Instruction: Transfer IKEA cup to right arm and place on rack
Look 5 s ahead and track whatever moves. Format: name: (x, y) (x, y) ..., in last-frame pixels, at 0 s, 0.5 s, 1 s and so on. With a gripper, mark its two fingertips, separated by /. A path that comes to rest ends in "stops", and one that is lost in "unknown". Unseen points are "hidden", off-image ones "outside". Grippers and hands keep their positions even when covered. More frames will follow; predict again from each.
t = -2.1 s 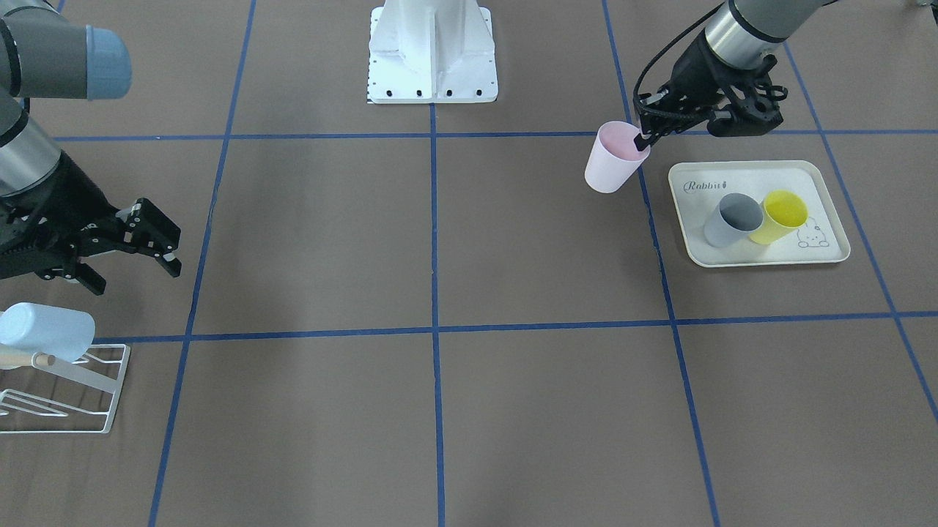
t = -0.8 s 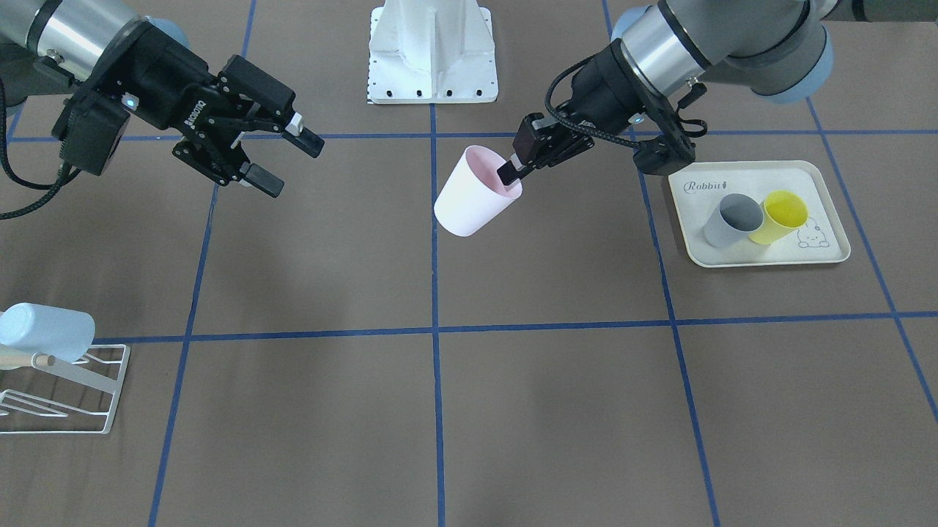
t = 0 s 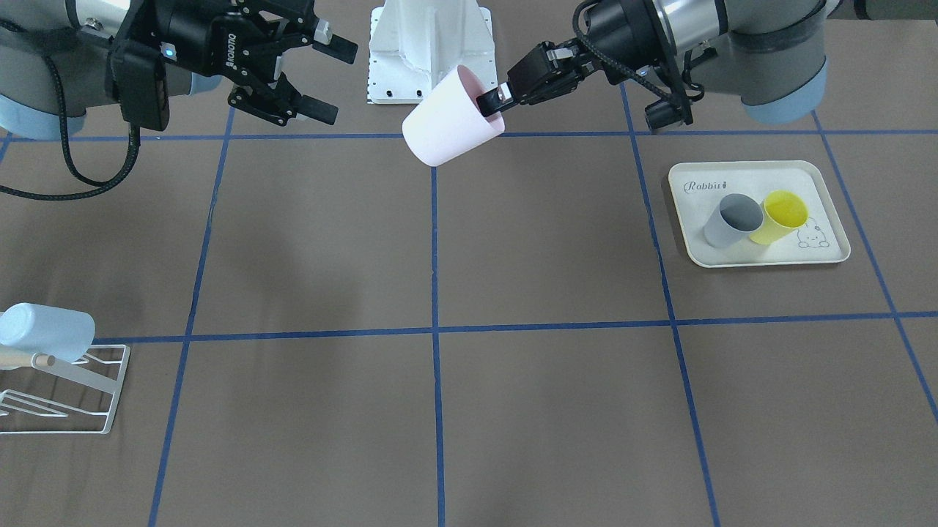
pink cup: (451, 119) (453, 91) (455, 63) (453, 41) (441, 38) (429, 36) (419, 34) (413, 32) (410, 32) (407, 32) (400, 56)
robot's left gripper: (483, 109)/(482, 108) (491, 73)/(491, 73) (488, 37)/(488, 37) (479, 28)/(479, 28) (467, 23)/(468, 23) (454, 21)/(455, 21) (444, 17)/(445, 17) (441, 15)/(441, 15) (442, 16)/(442, 16) (447, 12)/(454, 23) (496, 39)/(514, 44)
robot's right gripper: (356, 59)/(338, 116) (366, 48)/(365, 107) (379, 29)/(384, 92) (364, 5)/(384, 75) outside/(396, 68) outside/(402, 68) outside/(406, 66) outside/(410, 64) (390, 13)/(406, 64) (389, 12)/(405, 63) (376, 17)/(392, 70)

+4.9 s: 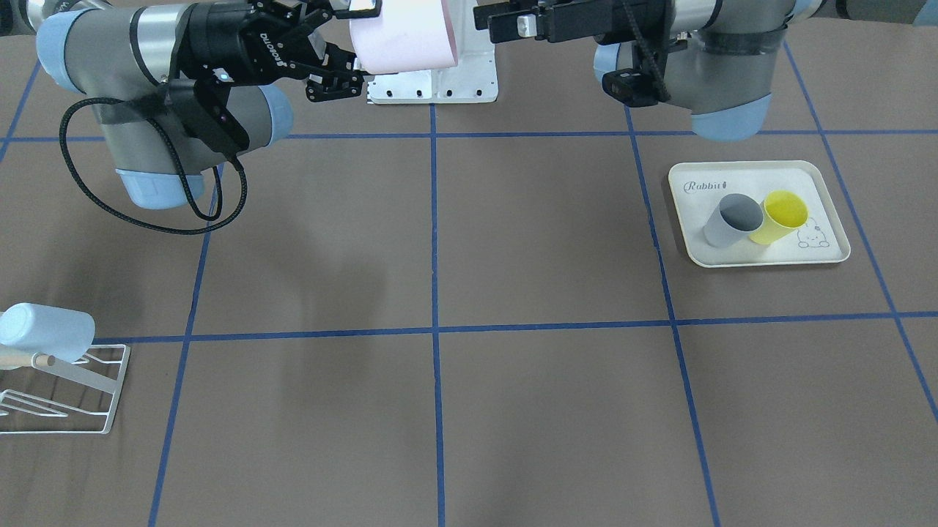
pink cup: (405, 32) (387, 122) (369, 213) (275, 285) (173, 321) (79, 340) (0, 360) (0, 378) (0, 396) (0, 404) (0, 407)
robot's left gripper: (477, 23)/(492, 31) (536, 90)/(545, 85) (616, 163)/(610, 156) (711, 203)/(700, 200) (781, 231)/(763, 230) (821, 246)/(796, 248) (861, 246)/(826, 248) (870, 231)/(834, 234) (872, 221)/(836, 224) stops
robot's right gripper: (381, 11)/(397, 63) (376, 86)/(383, 134) (372, 189)/(356, 227) (270, 263)/(241, 295) (165, 298)/(118, 320) (73, 307)/(12, 321) outside outside outside outside outside

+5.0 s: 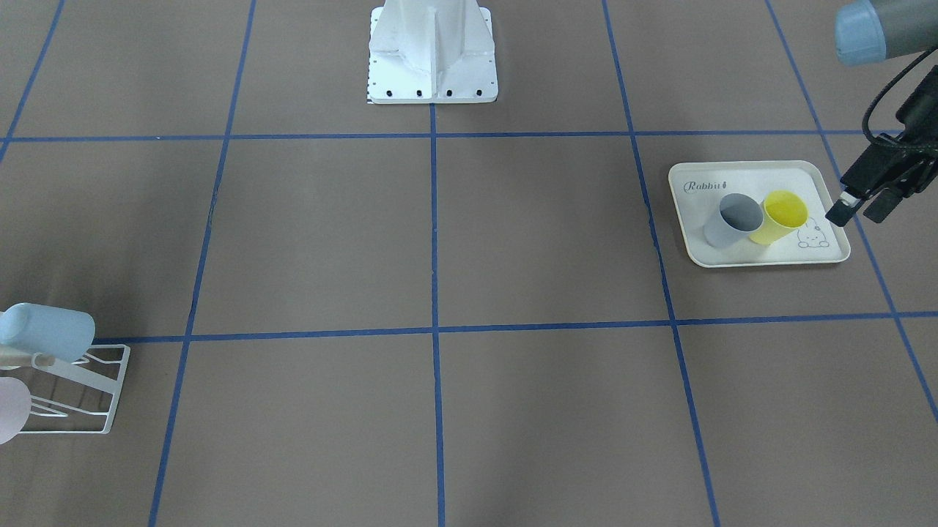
pink cup: (0, 407) (9, 407) (19, 407) stops
robot's left gripper: (870, 220)/(834, 222) (869, 220)/(834, 222) (867, 215)/(832, 219) (868, 215)/(832, 219) (874, 224)/(824, 232) (889, 197)/(833, 199) (880, 197)/(828, 199) (853, 205)/(805, 206) (826, 212)/(783, 211) (803, 215)/(790, 215) (797, 212)/(795, 212)
robot's right gripper: outside outside (7, 395)/outside (17, 391)/outside outside outside outside (14, 293)/outside (24, 292)/outside (27, 289)/outside (30, 259)/outside

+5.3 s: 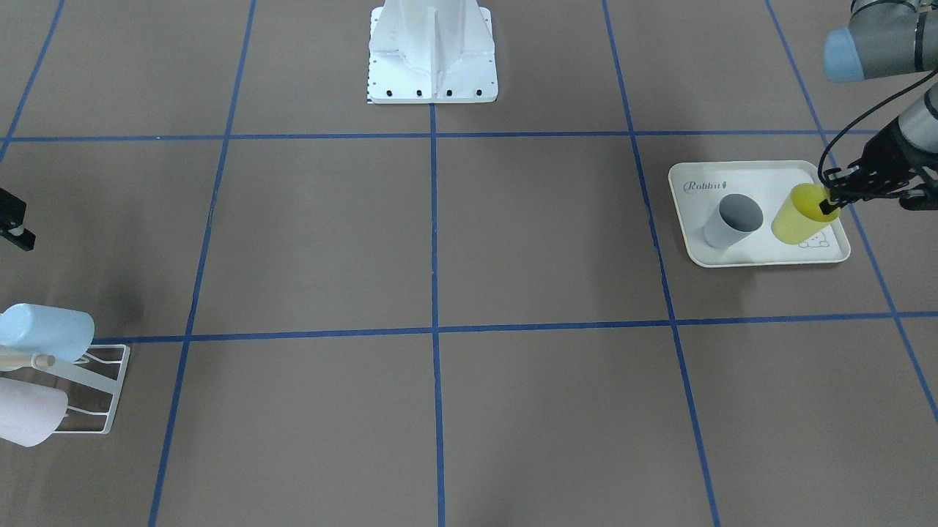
yellow cup: (805, 214) (796, 210) (750, 196) (629, 160) (509, 123) (472, 88) (453, 54) (436, 20) (448, 10) stops
robot's left gripper: (824, 211)/(823, 211) (848, 202)/(847, 202) (766, 191)/(765, 191) (611, 155)/(610, 155) (518, 120)/(517, 119) (467, 76)/(467, 75) (460, 50)/(461, 50) (452, 17)/(452, 17) outside outside outside
robot's right gripper: (30, 244)/outside (77, 227)/(5, 241) (161, 217)/(97, 230) (218, 197)/(165, 215) (266, 150)/(226, 180) (300, 82)/(274, 128) outside/(335, 64) outside/(377, 25) outside/(388, 21) outside/(394, 17) outside/(403, 26)

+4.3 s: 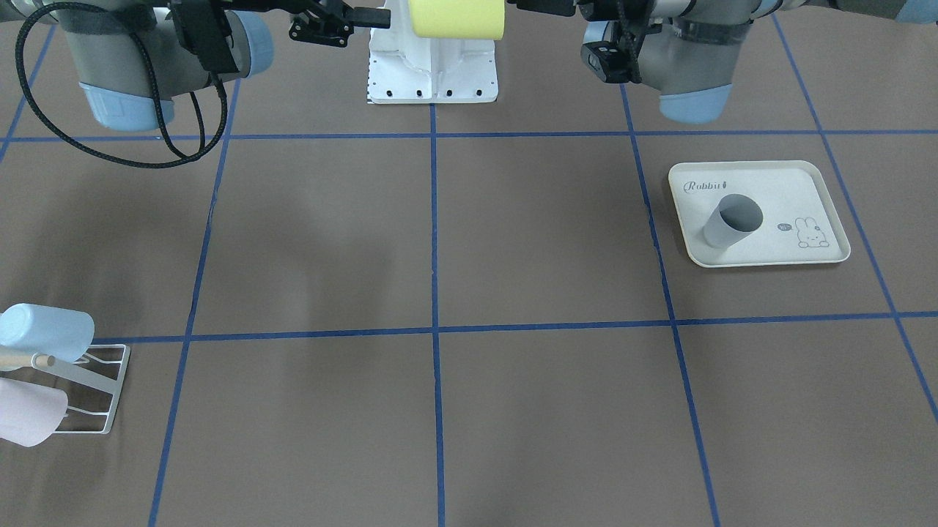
yellow cup: (456, 4) (452, 4) (447, 3) (443, 3) (436, 2) (430, 0) (429, 1) (429, 1) (428, 1) (414, 20) (394, 48)
robot's left gripper: outside outside outside outside outside outside outside outside outside outside outside/(493, 14)
robot's right gripper: outside/(391, 19) outside/(399, 18) outside/(407, 32) outside/(410, 31) outside/(411, 34) outside/(411, 32) outside/(412, 27) outside/(414, 25) outside/(418, 20) outside/(417, 19) outside/(405, 27)

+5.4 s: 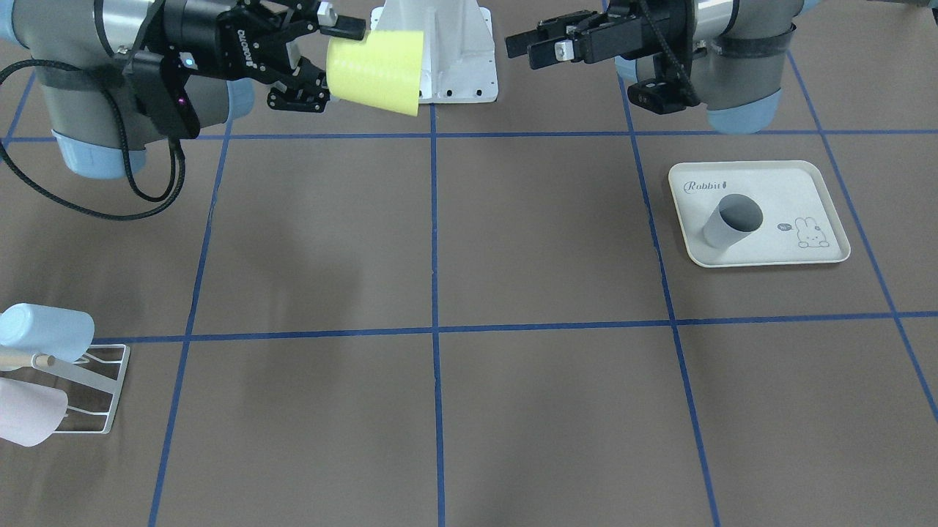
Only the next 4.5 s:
yellow cup: (377, 72) (295, 194) hidden hidden hidden hidden hidden hidden hidden hidden
robot's left gripper: (507, 51)/(528, 58) (551, 129)/(552, 120) (624, 194)/(610, 187) (660, 214)/(640, 211) (675, 219)/(655, 218) (731, 235)/(705, 234) (751, 236)/(725, 235) stops
robot's right gripper: (364, 38)/(367, 90) (298, 161)/(283, 201) (158, 248)/(126, 273) outside outside outside outside outside outside outside

